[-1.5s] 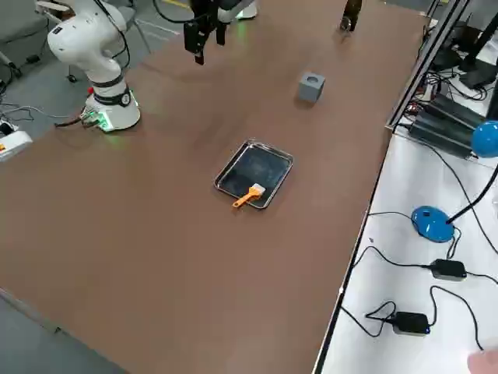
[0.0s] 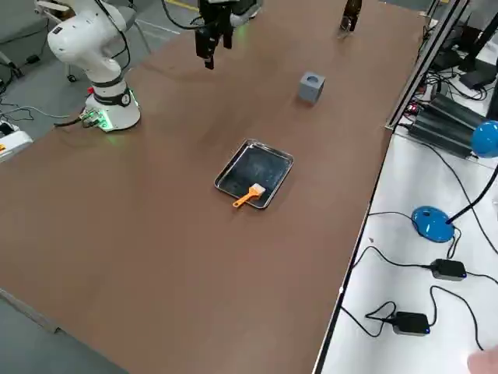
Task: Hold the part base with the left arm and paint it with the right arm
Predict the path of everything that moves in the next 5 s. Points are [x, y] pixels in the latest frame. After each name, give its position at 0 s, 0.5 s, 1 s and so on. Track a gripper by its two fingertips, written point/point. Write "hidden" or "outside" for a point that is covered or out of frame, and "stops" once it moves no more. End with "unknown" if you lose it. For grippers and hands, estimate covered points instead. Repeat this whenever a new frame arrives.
robot's left gripper: outside outside [328, 20]/[343, 19] [324, 44]/[328, 44] [318, 57]/[318, 57] [316, 65]/[316, 65] [315, 71]/[315, 71] stops
robot's right gripper: [211, 67]/[228, 49] [211, 102]/[220, 75] [220, 140]/[228, 108] [227, 178]/[237, 150] [230, 196]/[239, 171] [230, 209]/[238, 186] [232, 215]/[241, 193] [234, 210]/[240, 194] [237, 204]/[240, 195] [238, 201]/[239, 198] [239, 199]/[239, 198]

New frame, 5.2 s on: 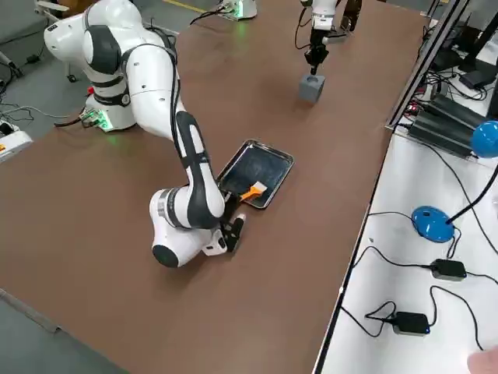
orange paintbrush: [252, 192] [257, 179] [262, 174] [264, 172] [259, 171] [253, 171] [253, 168] [257, 161] [259, 153] [260, 151] [259, 172]
robot's right gripper: [239, 198]/[239, 197] [245, 184]/[245, 182] [253, 176]/[254, 174] [258, 160]/[259, 159] [245, 163]/[246, 162] [250, 154]/[251, 154] [254, 152]/[255, 151] [262, 142]/[263, 142] [263, 136]/[264, 135] [262, 134]/[262, 133] [258, 156]/[259, 155]

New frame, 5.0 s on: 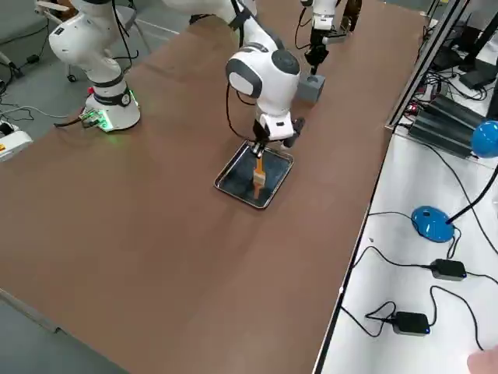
orange paintbrush: [259, 172] [255, 174] [251, 176] [273, 148] [294, 125] [310, 116] [326, 108] [324, 105] [317, 102] stops
robot's right gripper: [258, 156]/[259, 155] [252, 173]/[252, 172] [252, 162]/[252, 161] [271, 131]/[271, 131] [297, 111]/[297, 110] [317, 110]/[316, 109] [320, 107]/[320, 106] [313, 109]/[313, 108] [310, 111]/[309, 110] stops

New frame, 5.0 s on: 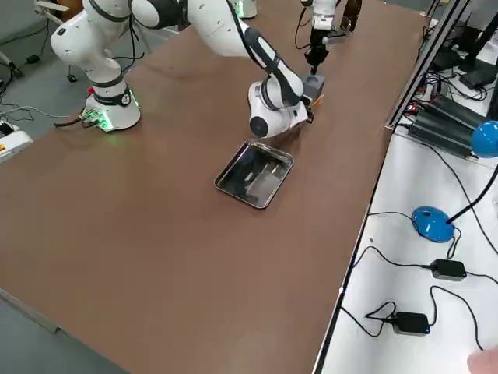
orange paintbrush: [315, 101] [311, 102] [307, 103] [303, 101] [299, 98] [297, 96] [297, 95] [303, 95] [309, 96] [315, 96] [320, 99]
robot's right gripper: [308, 110]/[307, 109] [304, 113]/[303, 112] [300, 111]/[299, 111] [295, 109]/[295, 109] [291, 107]/[290, 106] [288, 104]/[287, 103] [289, 103]/[288, 103] [296, 104]/[295, 104] [302, 105]/[301, 104] [310, 103]/[309, 103] [315, 107]/[314, 107]

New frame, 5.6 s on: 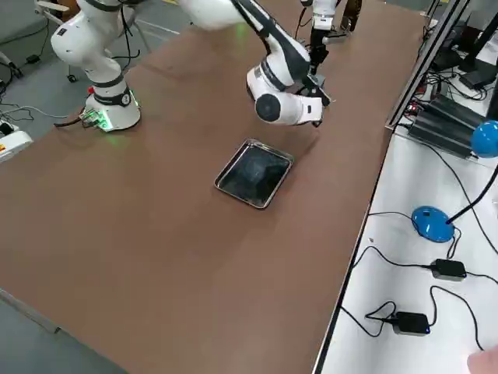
orange paintbrush: [326, 102] hidden hidden hidden hidden hidden [244, 187] stops
robot's left gripper: [313, 72]/[313, 72] [318, 68]/[319, 67] [330, 41]/[339, 38] outside outside outside outside outside stops
robot's right gripper: [315, 113]/[314, 112] [293, 120]/[292, 119] [263, 138]/[263, 137] [244, 165]/[244, 163] [240, 180]/[240, 179] [235, 188]/[236, 187] [232, 195]/[234, 191] [233, 197]/[235, 194] [230, 207]/[235, 196] [232, 213]/[240, 193] [238, 206]/[248, 178]

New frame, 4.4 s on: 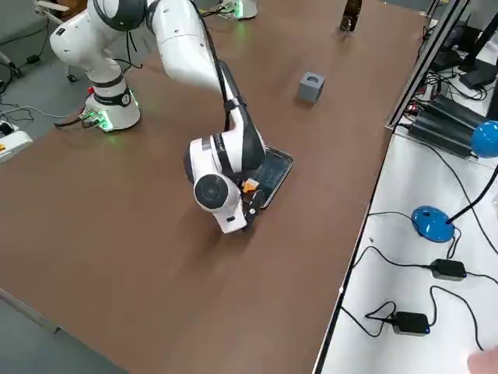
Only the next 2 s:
robot's right gripper: [231, 210]/[238, 194] [238, 209]/[248, 183] [248, 157]/[261, 132] [251, 116]/[264, 95] [238, 91]/[254, 72]

